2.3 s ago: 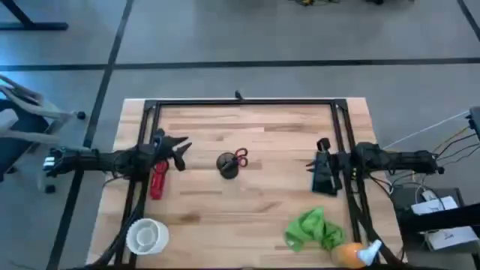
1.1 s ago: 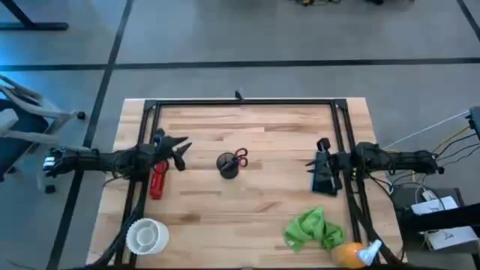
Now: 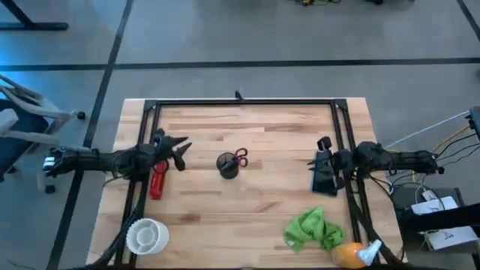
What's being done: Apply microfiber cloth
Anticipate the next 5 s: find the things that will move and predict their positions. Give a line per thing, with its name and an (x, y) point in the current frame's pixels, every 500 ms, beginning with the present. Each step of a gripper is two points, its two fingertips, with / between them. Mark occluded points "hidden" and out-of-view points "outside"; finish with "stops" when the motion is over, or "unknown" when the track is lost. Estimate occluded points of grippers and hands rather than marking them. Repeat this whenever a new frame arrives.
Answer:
left gripper: (188, 137)/(192, 143) (188, 136)/(191, 142) (188, 135)/(191, 141) (189, 132)/(193, 137) (190, 133)/(194, 138) (195, 135)/(197, 141) (206, 143)/(208, 151) (216, 167)/(216, 175) (217, 190)/(217, 197) (221, 183)/(224, 192) (224, 170)/(228, 180)
right gripper: (307, 164)/(308, 170) (306, 150)/(307, 155) (306, 137)/(307, 140) (302, 137)/(302, 140) (301, 139)/(300, 142) (298, 147)/(297, 153) (292, 165)/(291, 173) (284, 181)/(284, 188) (283, 184)/(283, 193) (283, 188)/(283, 196) (282, 188)/(281, 197)

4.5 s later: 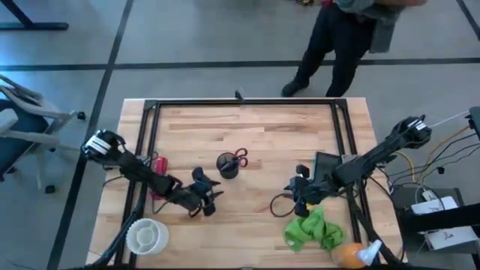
black mesh cup with scissors: (228, 166) (232, 162) (239, 158) (262, 151) (284, 145) (290, 145) (291, 145) (291, 145) (292, 142) (293, 138) (296, 134)
left gripper: (221, 183)/(224, 192) (224, 170)/(228, 180) (231, 158)/(236, 169) (254, 150)/(258, 162) (273, 143)/(276, 155) (267, 145)/(269, 155) (249, 148)/(252, 158) (243, 151)/(245, 159) stops
right gripper: (283, 188)/(283, 196) (282, 188)/(281, 197) (281, 187)/(280, 197) (283, 187)/(282, 197) (288, 184)/(289, 193) (285, 179)/(284, 186) (283, 180)/(282, 183) (280, 173)/(279, 175) (285, 162)/(281, 163) (293, 150)/(284, 149) (301, 139)/(288, 137)

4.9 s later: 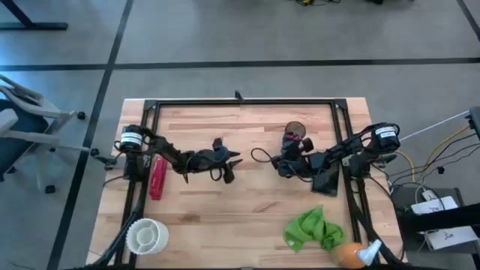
black mesh cup with scissors: (294, 135) (303, 128) (312, 121) stops
left gripper: (241, 154)/(243, 160) (240, 154)/(242, 160) (239, 154)/(242, 160) (238, 154)/(240, 160) (237, 154)/(238, 160) (237, 154)/(238, 160) (240, 155)/(242, 162) (243, 165)/(243, 174) (245, 165)/(246, 175) (245, 162)/(247, 171) (244, 159)/(247, 167)
right gripper: (299, 140)/(287, 139) (308, 134)/(295, 130) (316, 127)/(304, 122) (317, 128)/(304, 122) (315, 142)/(302, 136) (314, 164)/(304, 164) (323, 192)/(325, 199) (338, 221)/(346, 228) (349, 245)/(363, 249) (354, 249)/(367, 258) (359, 250)/(367, 262)

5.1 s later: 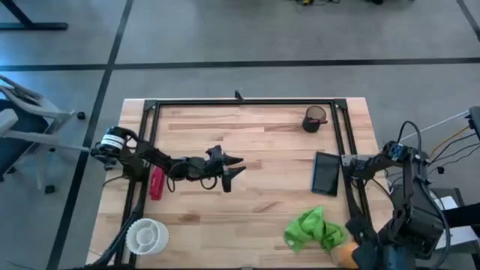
orange spray bottle: (354, 255) (354, 255) (352, 254) (344, 246) (319, 217) (292, 170) (274, 159) (261, 158) stops
left gripper: (244, 159)/(247, 167) (243, 159)/(246, 166) (243, 159)/(246, 166) (242, 160)/(245, 167) (238, 162)/(241, 168) (233, 160)/(236, 168) (240, 158)/(241, 169) (249, 156)/(249, 170) (255, 148)/(254, 162) (262, 143)/(261, 158) (264, 143)/(266, 155)
right gripper: (359, 250)/(367, 262) (359, 251)/(366, 262) (359, 250)/(364, 260) (352, 240)/(357, 250) (326, 207)/(332, 216) (297, 162)/(300, 171) (277, 150)/(280, 159) (262, 146)/(265, 155) (261, 144)/(265, 156) (268, 143)/(273, 157) (284, 159)/(289, 173)

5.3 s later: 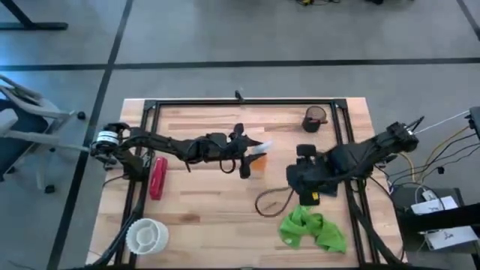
orange spray bottle: (258, 160) (248, 164) (237, 168) (226, 173) (214, 178) (205, 179) stops
black tablet: (325, 174) (325, 174) (325, 174) (325, 174) (325, 174) (324, 175) (304, 185) (299, 187) (299, 187) (292, 188) (283, 191)
left gripper: (263, 143)/(267, 154) (251, 148)/(255, 158) (240, 153)/(243, 163) (228, 159)/(231, 168) (215, 164)/(219, 173) (206, 164)/(209, 174) (214, 160)/(214, 173) (241, 152)/(242, 167) (265, 153)/(266, 166) (271, 160)/(272, 171) (272, 158)/(273, 168)
right gripper: (293, 174)/(296, 187) (301, 182)/(306, 195) (309, 190)/(316, 202) (315, 195)/(323, 206) (313, 188)/(323, 196) (310, 187)/(319, 196) (295, 193)/(302, 203) (293, 194)/(297, 203) (294, 194)/(299, 203) (291, 197)/(295, 204) (283, 200)/(287, 206)

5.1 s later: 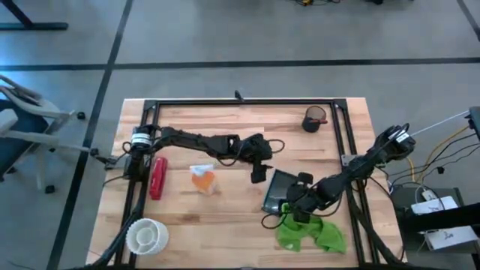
black tablet: (281, 192) (278, 192) (274, 190) (264, 187) (262, 187) (256, 187) (252, 185) (254, 182) (257, 179) (258, 174) (257, 169)
left gripper: (272, 157)/(273, 167) (266, 157)/(266, 167) (260, 158)/(259, 167) (254, 161)/(253, 169) (251, 163)/(250, 170) (252, 166)/(251, 173) (252, 167)/(251, 173) (253, 165)/(252, 172) (253, 163)/(250, 169) (252, 161)/(248, 167) (251, 160)/(247, 167)
right gripper: (282, 201)/(286, 207) (280, 202)/(284, 208) (277, 201)/(280, 207) (270, 197)/(273, 203) (268, 195)/(271, 201) (264, 194)/(266, 199) (260, 191)/(263, 197) (262, 188)/(264, 193) (264, 185)/(264, 189) (264, 179)/(263, 184) (263, 174)/(262, 178)

